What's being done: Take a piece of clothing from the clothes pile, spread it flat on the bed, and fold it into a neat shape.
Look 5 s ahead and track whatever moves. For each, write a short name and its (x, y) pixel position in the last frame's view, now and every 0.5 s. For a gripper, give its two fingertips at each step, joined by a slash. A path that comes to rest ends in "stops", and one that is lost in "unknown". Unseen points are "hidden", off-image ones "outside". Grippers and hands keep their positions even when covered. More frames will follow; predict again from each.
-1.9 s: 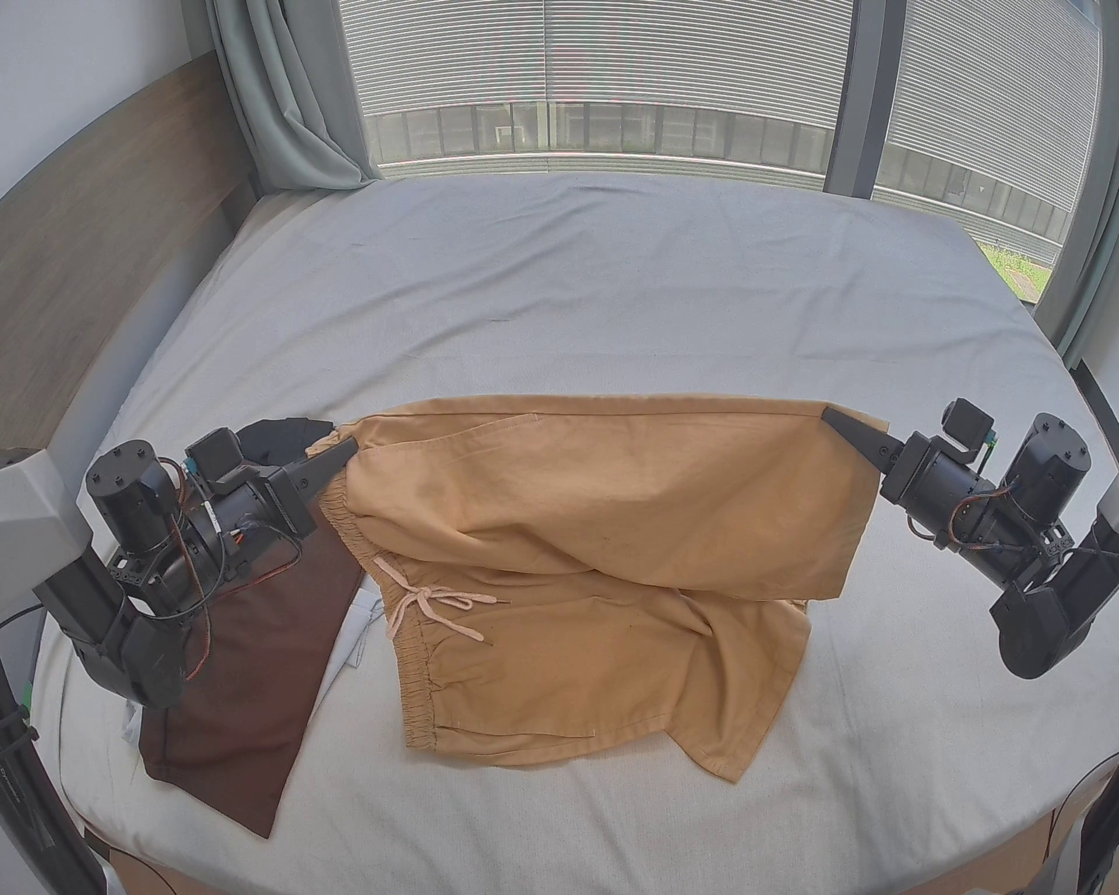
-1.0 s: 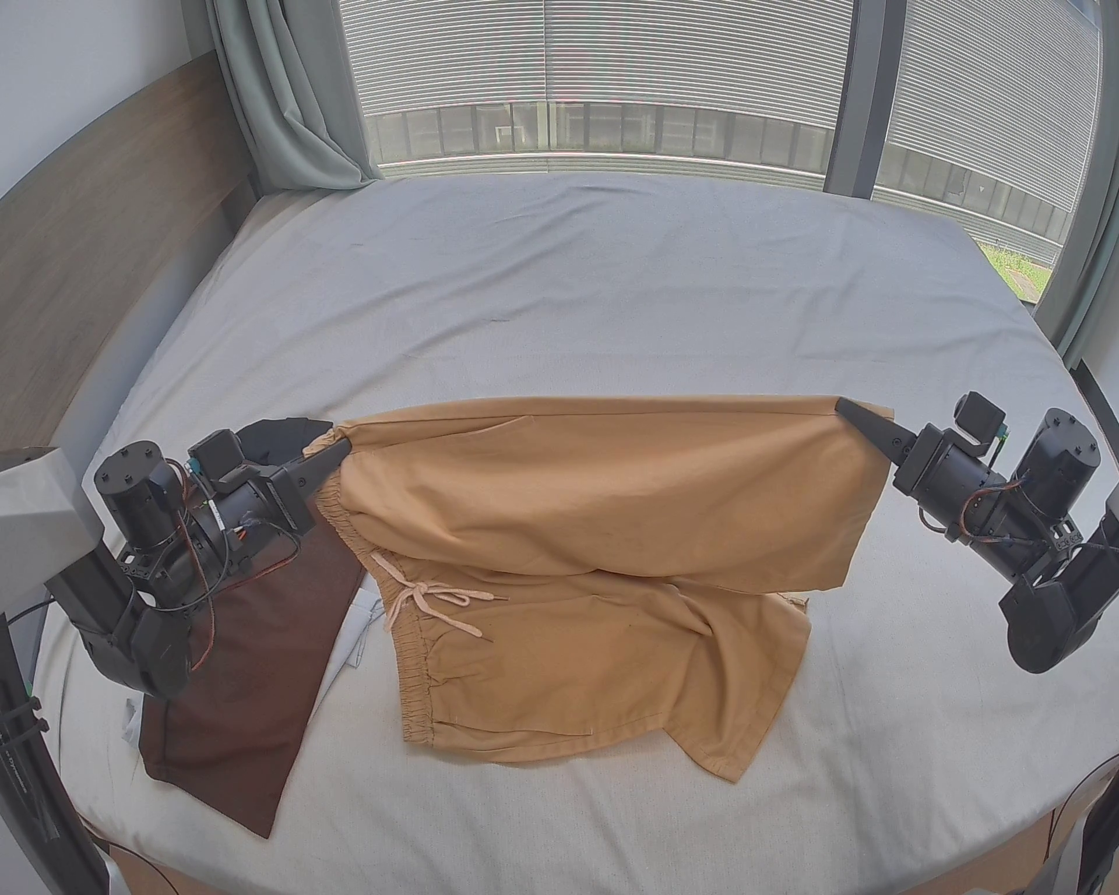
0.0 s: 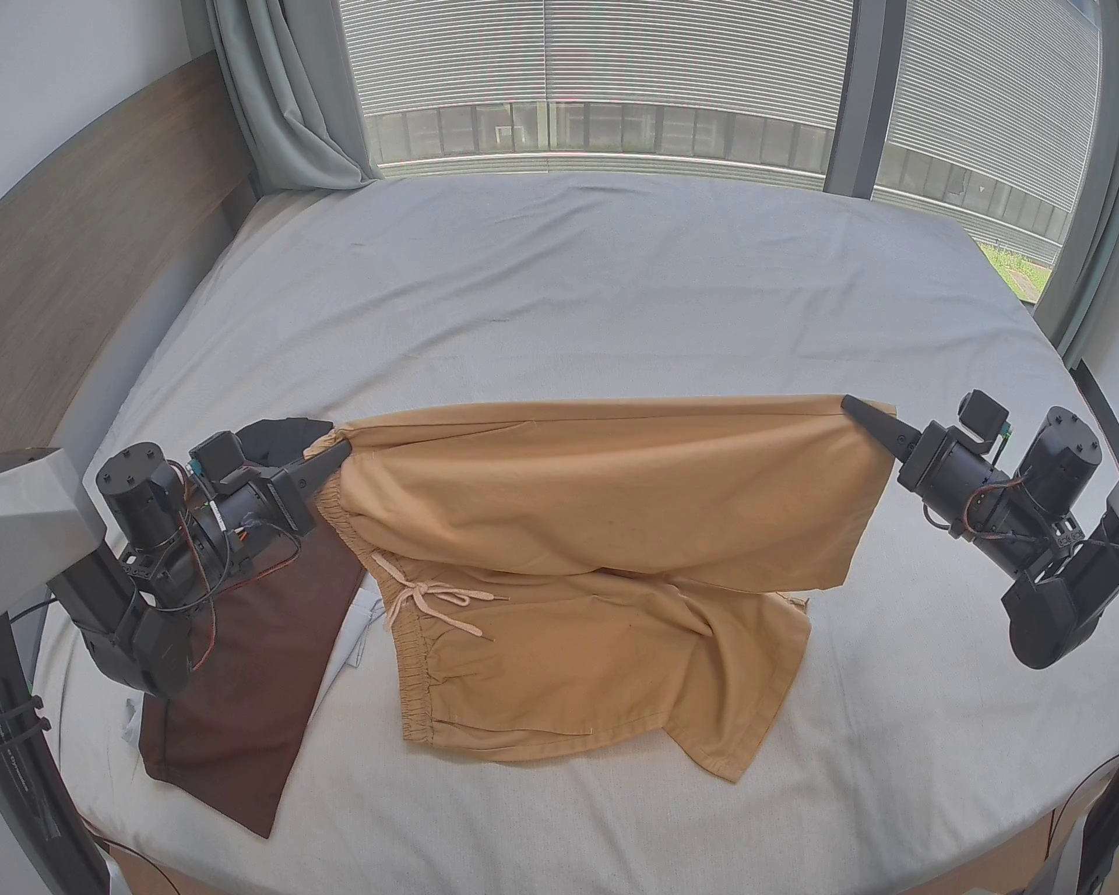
tan drawstring shorts: (600, 559) (600, 559) (595, 557) (591, 555) (585, 544) (584, 537) (586, 538) (586, 542) stops
robot's left gripper: (340, 448)/(343, 448) (338, 449)/(341, 448) (321, 451)/(324, 451) (318, 444)/(321, 444) (326, 423)/(329, 423) (343, 409)/(346, 408) (359, 400)/(362, 399) (373, 400)/(376, 399) (376, 401)/(379, 400) (376, 397)/(379, 396) (375, 419)/(414, 396)
robot's right gripper: (852, 397)/(853, 398) (850, 400)/(851, 401) (846, 402)/(847, 402) (846, 402)/(847, 403) (831, 379)/(832, 379) (809, 369)/(811, 370) (796, 360)/(798, 361) (781, 365)/(783, 366) (771, 366)/(773, 367) (765, 358)/(766, 359) (745, 366)/(778, 379)

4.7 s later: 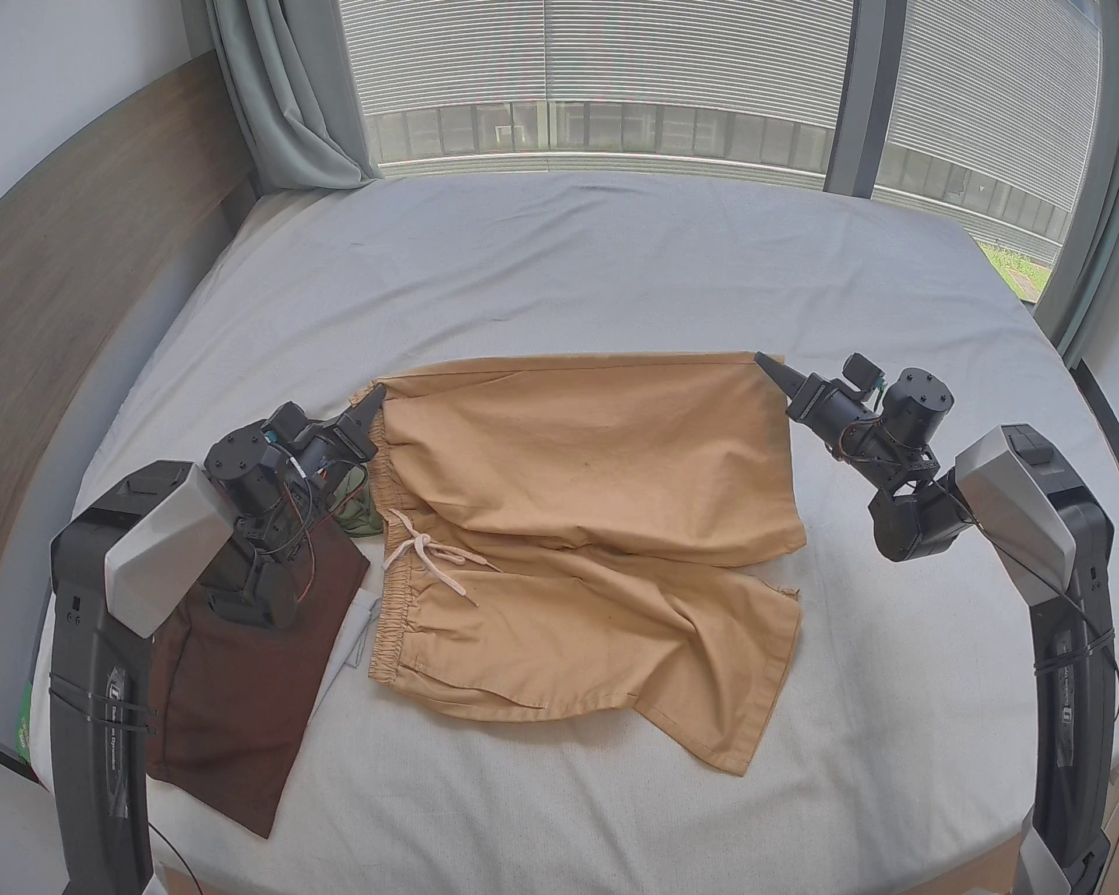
tan drawstring shorts: (582, 538) (580, 550) (578, 561) stops
robot's left gripper: (375, 394)/(381, 392) (379, 439)/(419, 415) (358, 484)/(401, 460) (319, 505)/(358, 493) (316, 563)/(365, 584) (325, 582)/(374, 603) (332, 586)/(380, 608) (335, 590)/(384, 612) (341, 594)/(389, 617) (346, 600)/(395, 624) (346, 601)/(395, 625)
robot's right gripper: (760, 355)/(768, 358) (747, 395)/(780, 409) (769, 443)/(804, 455) (796, 482)/(830, 495) (799, 506)/(833, 520) (790, 546)/(826, 563) (779, 571)/(816, 591) (764, 574)/(796, 605) (775, 578)/(779, 581) (785, 543)/(786, 545) (786, 527)/(787, 529)

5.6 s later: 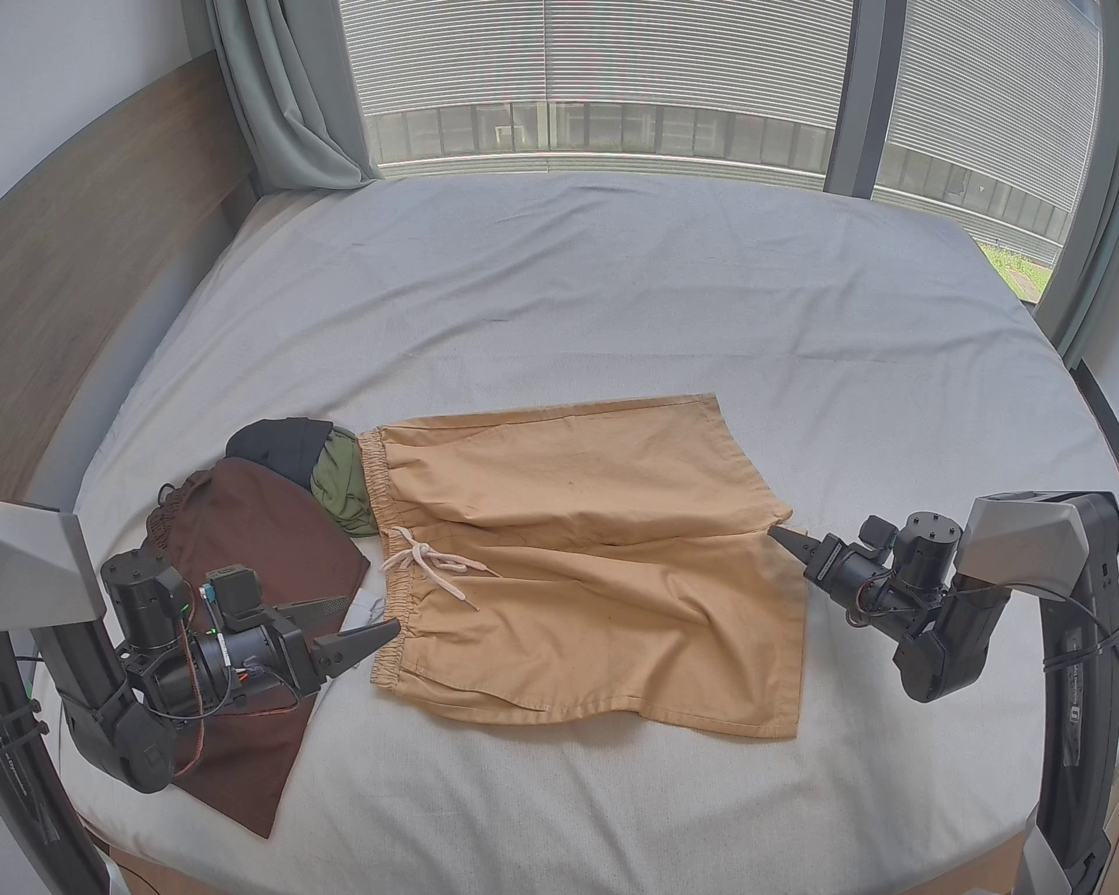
robot's left gripper: (348, 603)/(396, 627) (350, 604)/(395, 630) (348, 614)/(394, 636) (352, 628)/(396, 642) (362, 647)/(404, 654) (370, 662)/(413, 664) (384, 669)/(427, 663) (395, 672)/(423, 668) (408, 671)/(411, 671) stops
robot's right gripper: (773, 527)/(792, 542) (781, 548)/(823, 558) (771, 593)/(816, 586) (770, 591)/(815, 584) (770, 592)/(815, 585) (770, 591)/(816, 584) (771, 591)/(816, 584) (770, 594)/(816, 588) (773, 644)/(820, 631) (769, 694)/(816, 680) (755, 721)/(800, 708)

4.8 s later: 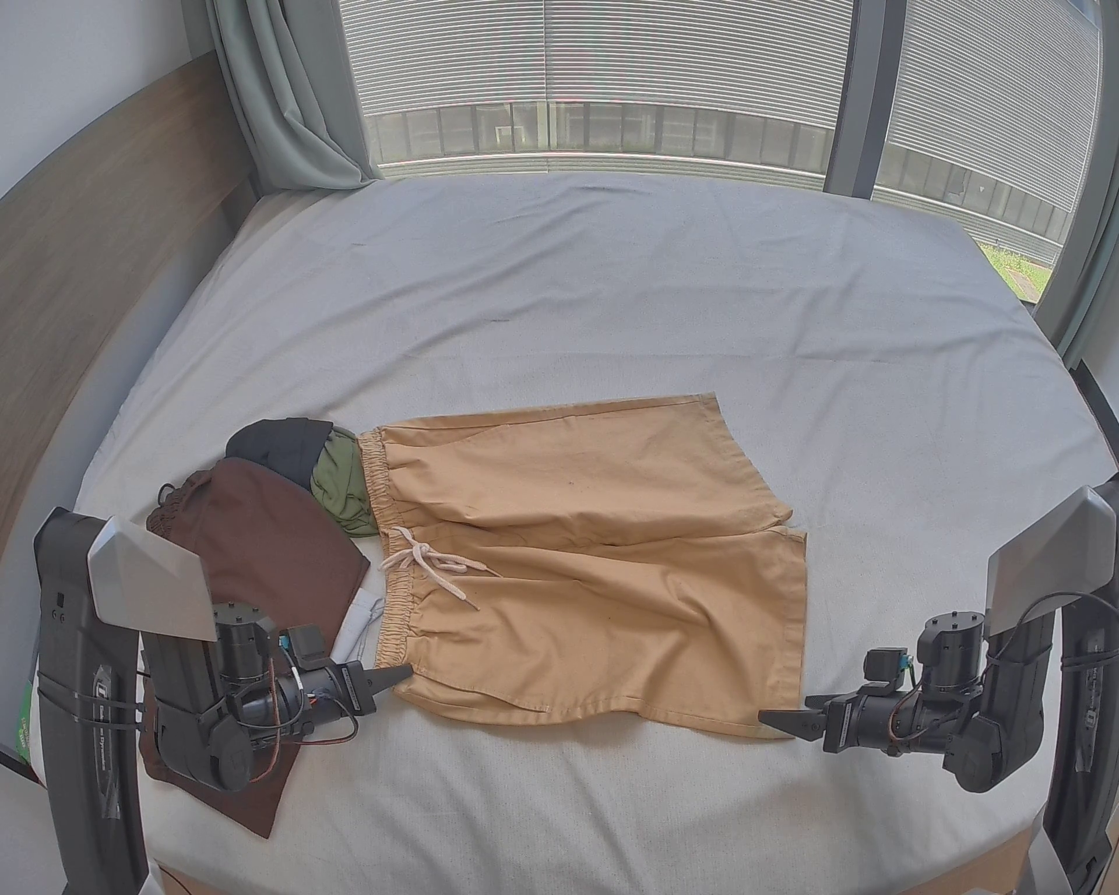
tan drawstring shorts: (582, 565) (582, 565) (582, 565) (582, 571) (580, 586) (578, 600) (576, 616) (575, 621) (576, 617) (577, 612) (577, 606)
robot's left gripper: (408, 671)/(412, 671) (408, 671)/(412, 671) (408, 671)/(411, 671) (400, 678)/(403, 678) (387, 713)/(391, 714) (381, 735)/(385, 736) (377, 766)/(381, 768) (374, 774)/(378, 775) (380, 738)/(383, 738) (386, 710)/(389, 711) (389, 690)/(392, 691)
robot's right gripper: (762, 713)/(807, 700) (748, 722)/(792, 712) (770, 715)/(772, 715) (779, 718)/(782, 717) (787, 723)/(790, 722) (793, 740)/(795, 738) (797, 758)/(800, 756) (798, 758)/(800, 756) (799, 727)/(801, 725) (800, 704)/(802, 702) (806, 693)/(808, 691)

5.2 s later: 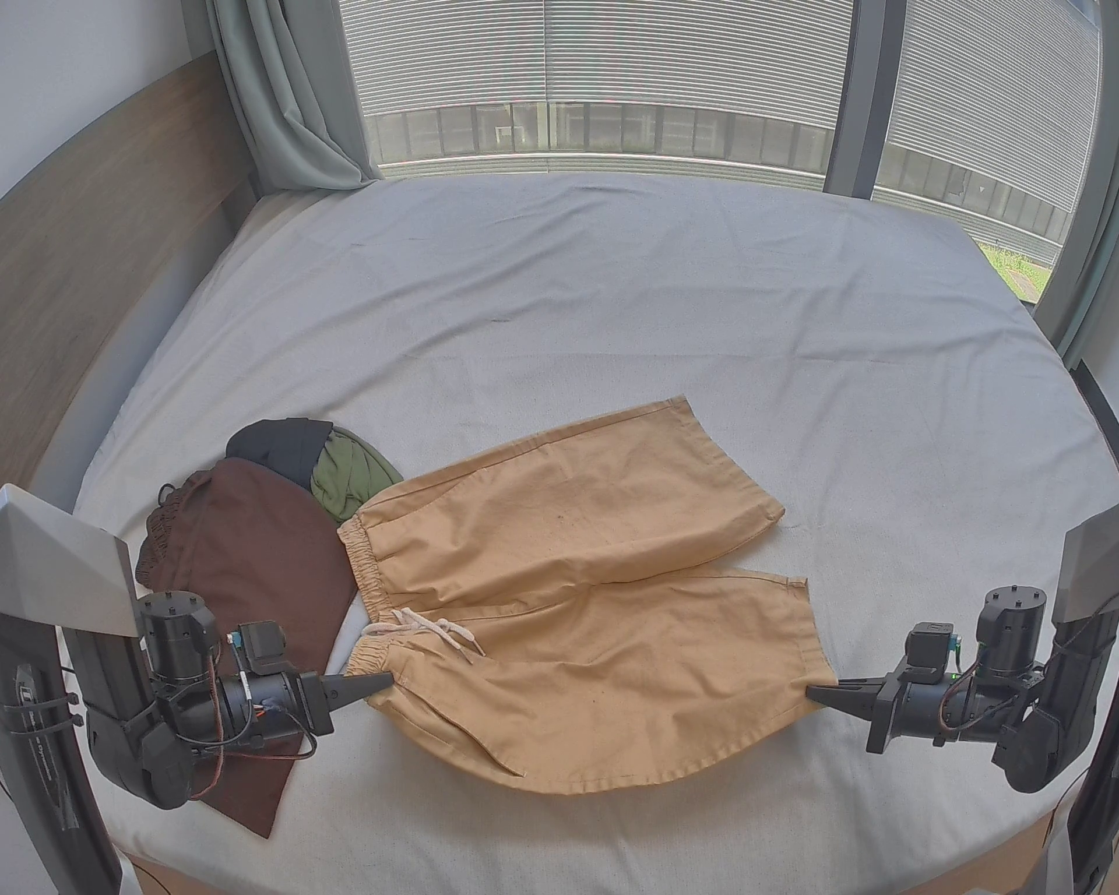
tan drawstring shorts: (577, 603) (577, 596) (577, 589) (575, 578) (571, 565) (565, 550) (563, 538) (565, 532) (568, 525) (572, 518) (573, 513)
robot's left gripper: (388, 680)/(391, 680) (386, 670)/(389, 671) (384, 659)/(387, 659) (378, 645)/(381, 645) (371, 624)/(375, 624) (369, 613)/(372, 613) (364, 604)/(367, 604) (362, 597)/(365, 597) (359, 583)/(362, 582) (355, 560)/(358, 558) (350, 537)/(353, 535)
robot's right gripper: (809, 688)/(811, 686) (816, 672)/(818, 670) (817, 651)/(819, 649) (825, 622)/(827, 620) (825, 591)/(827, 589) (814, 539)/(816, 538) (800, 507)/(802, 507) (793, 467)/(795, 466) (775, 429)/(777, 429) (755, 394)/(757, 395) (742, 372)/(744, 372)

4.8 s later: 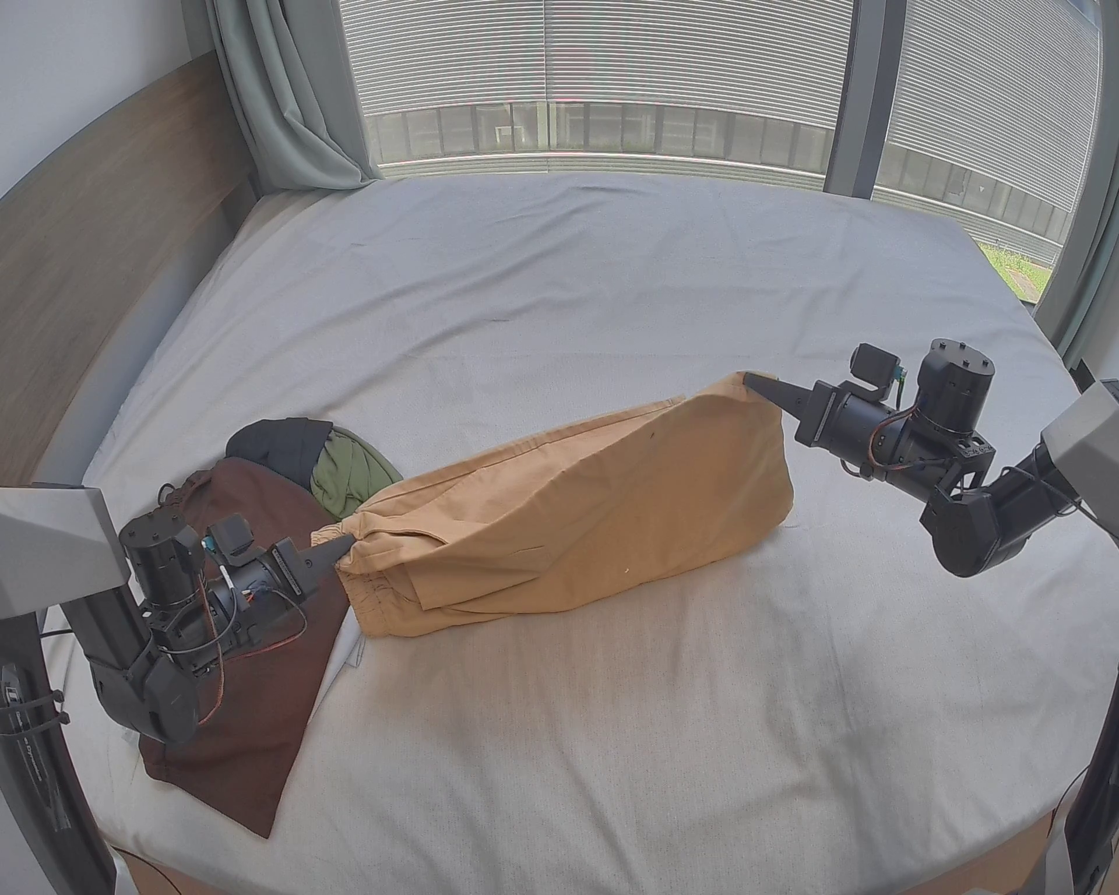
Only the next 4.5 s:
robot's left gripper: (349, 543)/(352, 541) (355, 536)/(358, 534) (357, 535)/(360, 533) (359, 532)/(363, 530) (350, 538)/(368, 524) (325, 531)/(365, 499) (326, 525)/(364, 493) (341, 520)/(380, 488) (351, 525)/(391, 498) (354, 532)/(398, 510)
robot's right gripper: (748, 375)/(750, 376) (736, 367)/(738, 368) (724, 359)/(726, 360) (714, 371)/(716, 372) (702, 373)/(714, 376) (683, 371)/(728, 383) (684, 397)/(731, 411) (705, 448)/(750, 468) (722, 487)/(762, 508) (697, 515)/(739, 533)

